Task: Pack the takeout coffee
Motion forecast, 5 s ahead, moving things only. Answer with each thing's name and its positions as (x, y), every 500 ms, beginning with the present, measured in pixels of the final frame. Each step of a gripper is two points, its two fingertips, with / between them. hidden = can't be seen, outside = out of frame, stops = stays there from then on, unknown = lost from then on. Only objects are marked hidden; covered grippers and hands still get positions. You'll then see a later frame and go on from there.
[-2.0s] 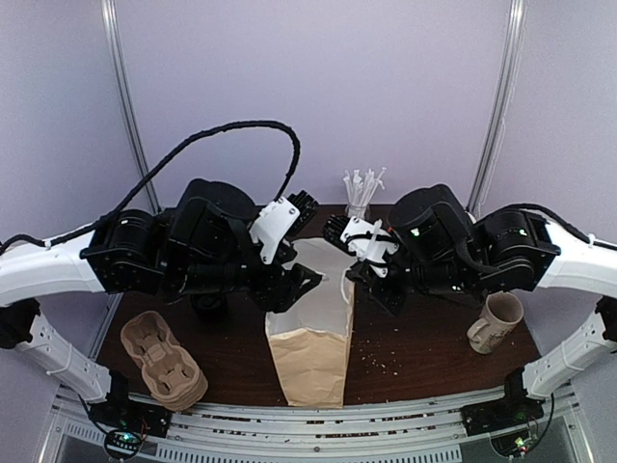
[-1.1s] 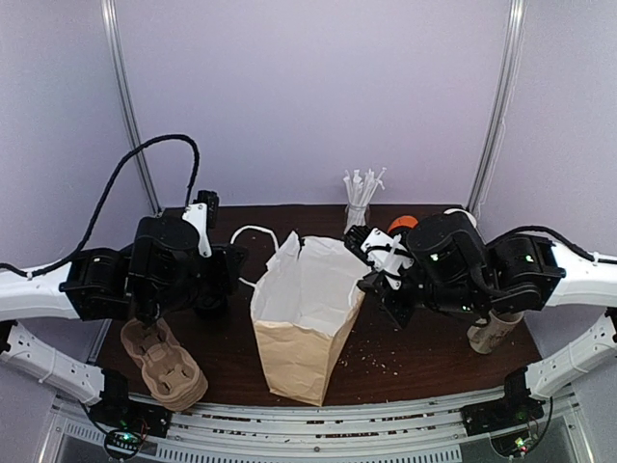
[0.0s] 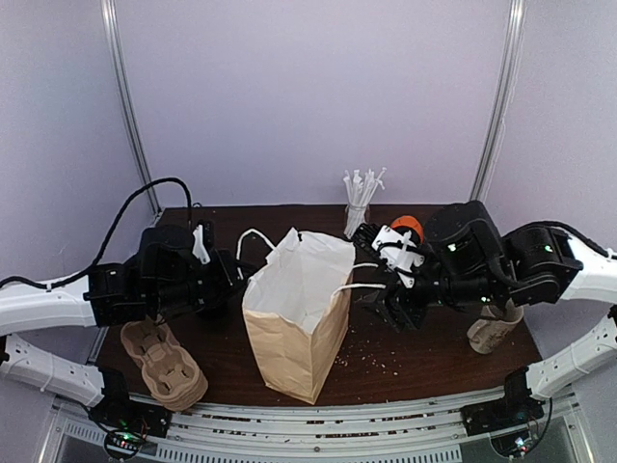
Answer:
stack of pulp cup carriers: (164, 361) (164, 361) (164, 361) (164, 361) (164, 361) (164, 361) (164, 362) (164, 363) (164, 363) (174, 358) (192, 352)
single pulp cup carrier: (161, 355) (161, 355) (161, 355) (161, 355) (161, 355) (161, 355) (161, 356) (161, 357) (161, 357) (170, 352) (189, 345)
robot's left gripper: (254, 269)/(255, 269) (245, 266)/(257, 259) (217, 253)/(244, 239) (158, 270)/(193, 256) (143, 311)/(178, 296) (158, 321)/(185, 312) (158, 324)/(186, 313) (151, 328)/(181, 317) (161, 338)/(178, 333) (177, 327)/(184, 325) (210, 323)/(218, 322)
robot's right gripper: (356, 306)/(375, 275) (361, 280)/(383, 232) (360, 270)/(384, 222) (351, 264)/(381, 222) (327, 267)/(361, 226) (333, 267)/(365, 225) (337, 266)/(369, 224) (336, 268)/(367, 227) (335, 269)/(366, 228) (340, 260)/(374, 222) (378, 205)/(418, 197)

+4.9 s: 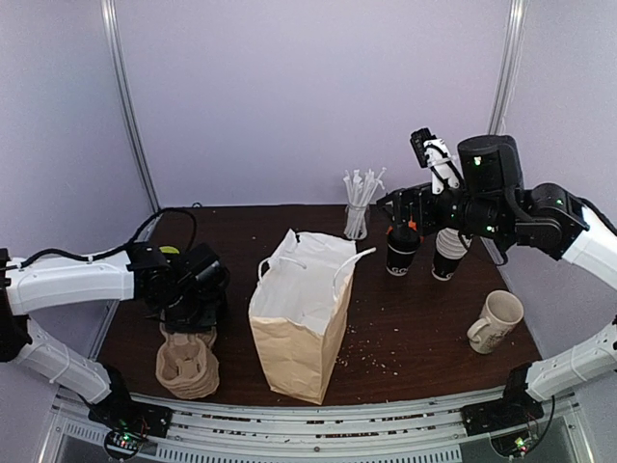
brown paper bag: (302, 315) (301, 315) (301, 315) (302, 315) (303, 315) (303, 314) (305, 313) (336, 288) (327, 270) (323, 268) (319, 268)
stack of pulp cup carriers: (188, 353) (202, 347) (205, 342) (208, 339) (216, 334) (224, 329) (224, 329) (227, 327) (235, 322) (233, 319) (230, 317)
single pulp cup carrier: (185, 346) (200, 340) (203, 335) (206, 332) (214, 327) (222, 322) (222, 322) (225, 320) (233, 315) (232, 312) (229, 309)
robot's left gripper: (201, 324)/(209, 323) (218, 320)/(226, 320) (223, 316)/(231, 316) (226, 313)/(234, 314) (236, 308)/(243, 309) (244, 304)/(251, 304) (244, 304)/(252, 304) (246, 303)/(254, 303) (254, 298)/(261, 299) (257, 296)/(265, 297) (244, 295)/(279, 294)
robot's right gripper: (377, 205)/(418, 194) (351, 212)/(386, 207) (339, 240)/(368, 235) (340, 250)/(354, 246) (356, 220)/(358, 219) (341, 233)/(365, 228) (345, 253)/(353, 250) (366, 228)/(366, 228) (369, 211)/(369, 211) (356, 205)/(379, 200) (370, 175)/(401, 171)

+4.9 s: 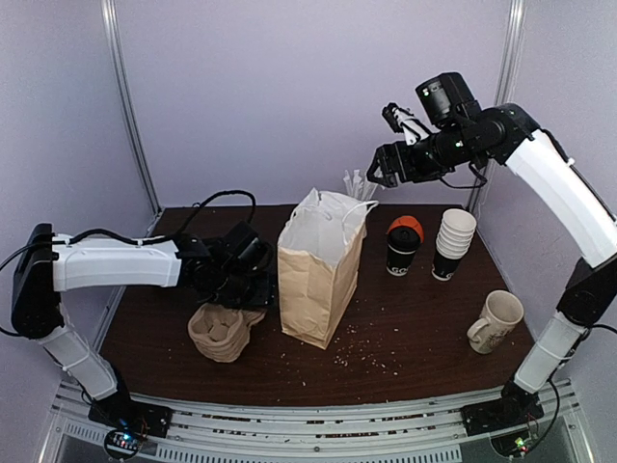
robot's left gripper: (248, 297)/(278, 296) (222, 282)/(260, 277) (182, 286)/(214, 278) (171, 298)/(192, 284) (168, 307)/(185, 292) (166, 328)/(182, 313) (174, 338)/(188, 325) (176, 343)/(189, 331) (176, 345)/(189, 333) stops
robot's right gripper: (369, 177)/(400, 173) (336, 194)/(368, 180) (273, 234)/(305, 206) (223, 318)/(240, 296) (208, 337)/(221, 317) (210, 346)/(220, 328) (210, 346)/(219, 329) (209, 347)/(221, 326) (200, 345)/(216, 327) (201, 340)/(210, 332) (202, 337)/(206, 333)

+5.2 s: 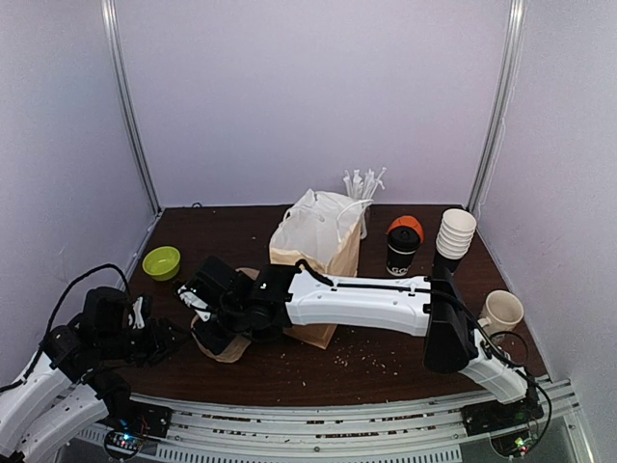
robot's right gripper: (202, 337)/(206, 333) (202, 337)/(206, 333) (202, 337)/(206, 333) (203, 336)/(207, 332) (203, 334)/(208, 330) (200, 330)/(206, 325) (194, 325)/(206, 317) (206, 336)/(220, 323) (212, 341)/(226, 326) (218, 351)/(228, 337) (223, 343)/(226, 338)

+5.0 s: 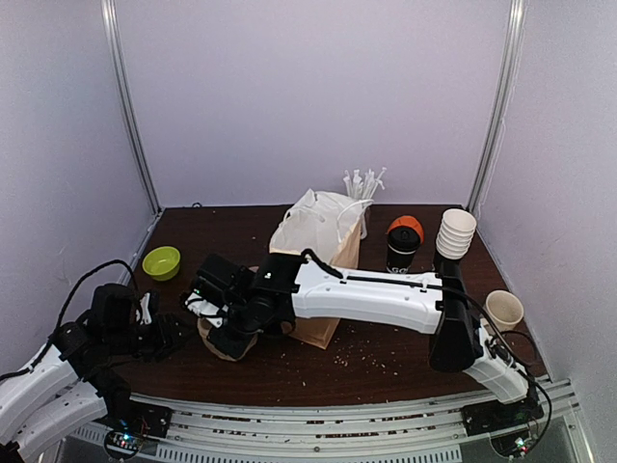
brown paper bag: (314, 269) (318, 269) (319, 270) (319, 270) (318, 270) (319, 270) (321, 271) (324, 271) (327, 271) (329, 271) (324, 271)
single pulp cup carrier: (234, 306) (235, 305) (236, 296) (237, 282) (238, 269) (239, 274) (239, 275) (242, 261) (244, 254) (246, 247) (240, 242)
robot's left gripper: (184, 342)/(197, 331) (184, 343)/(197, 332) (184, 343)/(197, 332) (176, 330)/(194, 312) (165, 309)/(184, 289) (155, 274)/(174, 253) (178, 273)/(192, 258) (187, 274)/(197, 265) (190, 268)/(196, 262) stops
robot's right gripper: (223, 343)/(226, 338) (221, 338)/(222, 336) (215, 326)/(216, 325) (211, 314)/(211, 314) (206, 285)/(206, 285) (210, 285)/(211, 285) (214, 303)/(214, 303) (217, 298)/(217, 298) (217, 298)/(218, 298) (217, 296)/(217, 296) (212, 312)/(221, 286)

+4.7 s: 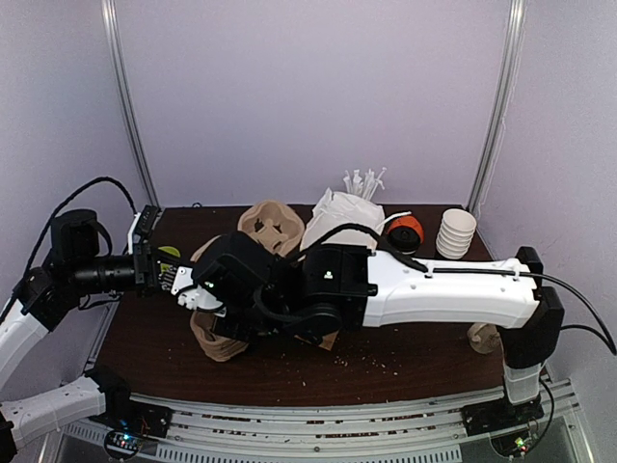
brown paper bag: (330, 271) (321, 270) (316, 271) stops
single pulp cup carrier: (247, 246) (237, 239) (221, 223) (211, 212) (210, 211) (209, 210) (209, 210) (208, 212) (216, 192) (280, 157) (355, 143)
robot's left gripper: (194, 267)/(194, 267) (189, 265)/(189, 265) (171, 242)/(171, 242) (163, 234)/(163, 234) (162, 234)/(162, 234) (162, 234)/(162, 234) (161, 234)/(161, 234) (156, 234)/(163, 234) (137, 225)/(152, 221) (140, 213)/(159, 208) (232, 194)/(257, 205)
robot's right gripper: (217, 297)/(217, 297) (205, 318)/(217, 282) (232, 217)/(260, 189) (208, 232)/(235, 204) (208, 222)/(237, 196) (205, 224)/(230, 200) (208, 219)/(225, 203) (208, 222)/(224, 207) (213, 209)/(230, 194) (267, 153)/(289, 139) (376, 147)/(396, 139)

